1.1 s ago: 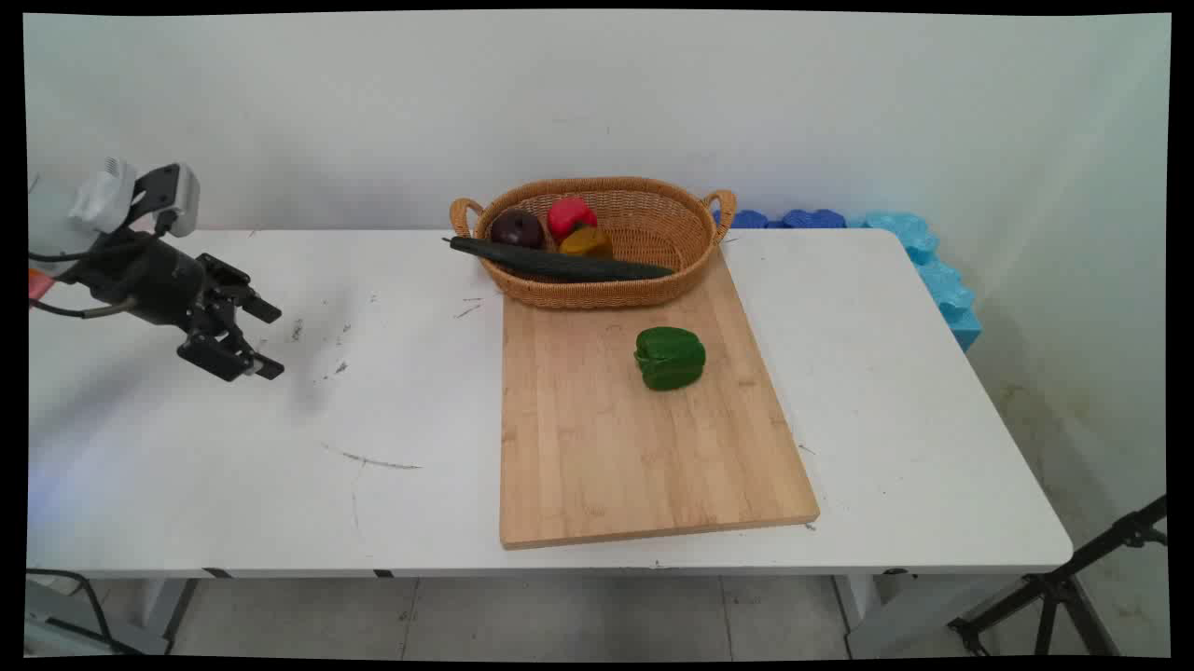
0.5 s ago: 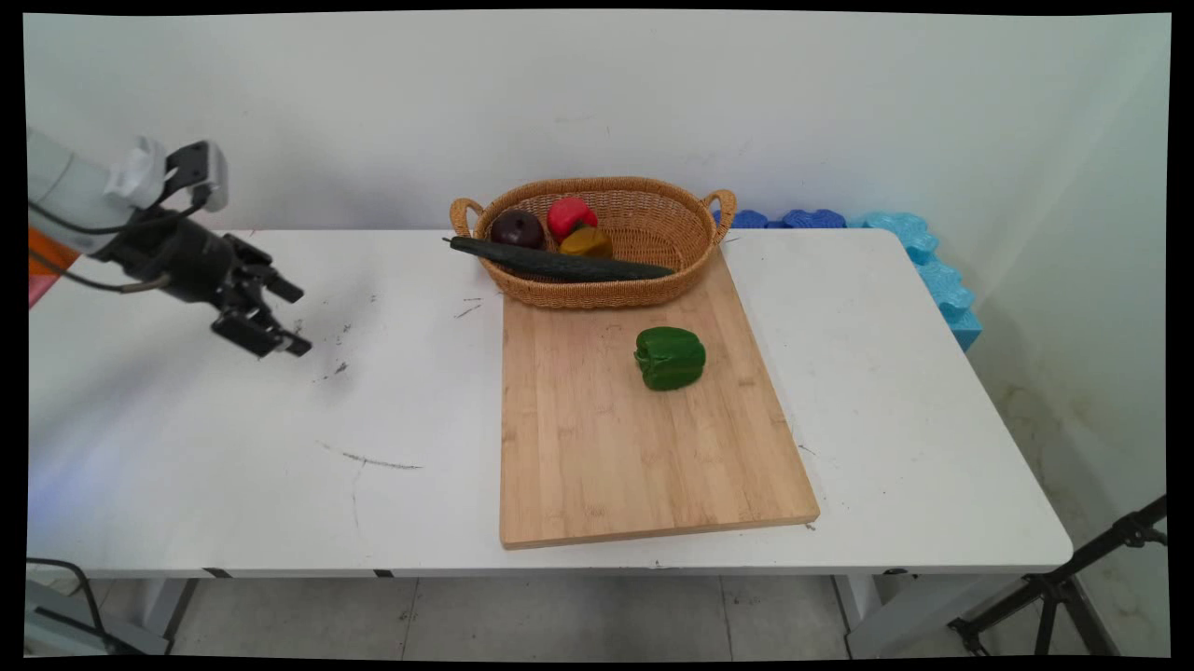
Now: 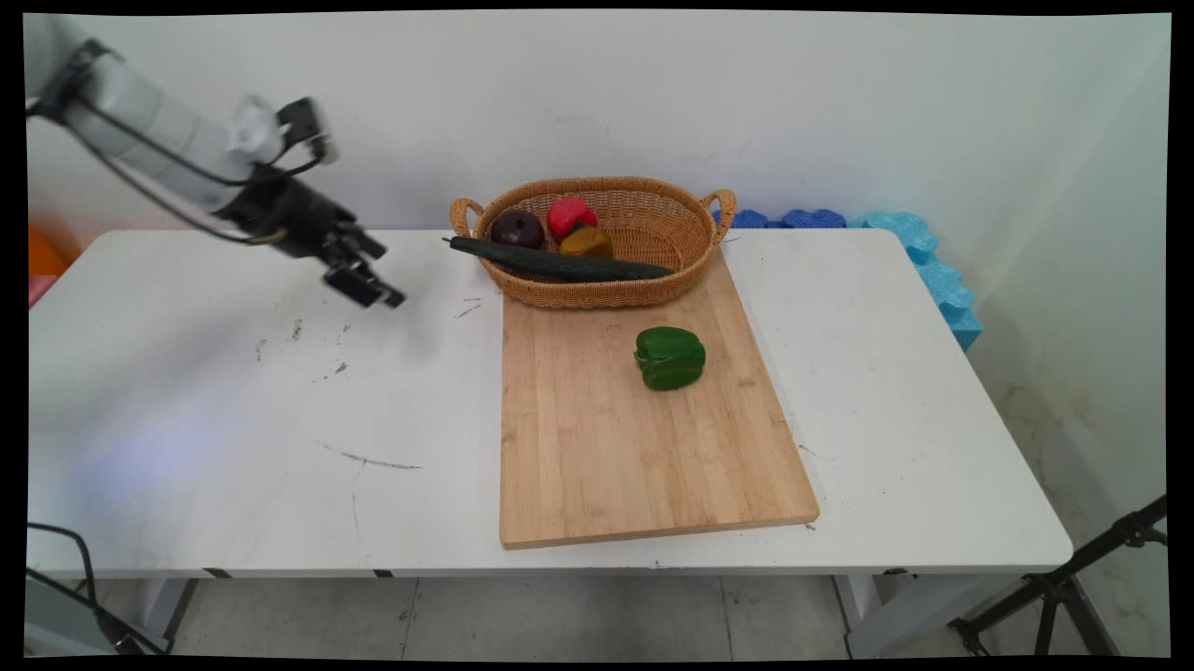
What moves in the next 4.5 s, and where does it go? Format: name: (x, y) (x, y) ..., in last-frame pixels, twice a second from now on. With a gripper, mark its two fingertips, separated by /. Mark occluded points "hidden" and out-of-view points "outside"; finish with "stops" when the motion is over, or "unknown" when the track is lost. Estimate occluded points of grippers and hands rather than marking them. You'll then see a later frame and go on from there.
yellow bell pepper: (586, 248) (586, 248) (586, 248) (585, 248) (584, 248) (582, 248) (592, 241) (604, 227) (604, 233) (595, 259)
robot gripper: (401, 302)/(384, 252) (490, 264)/(471, 228) (556, 248)/(535, 229) (577, 254)/(540, 237) (599, 259)/(545, 244) (606, 261)/(555, 246) (613, 253)/(577, 236) (622, 237)/(599, 219) (616, 245)/(600, 223) (601, 274)/(585, 245)

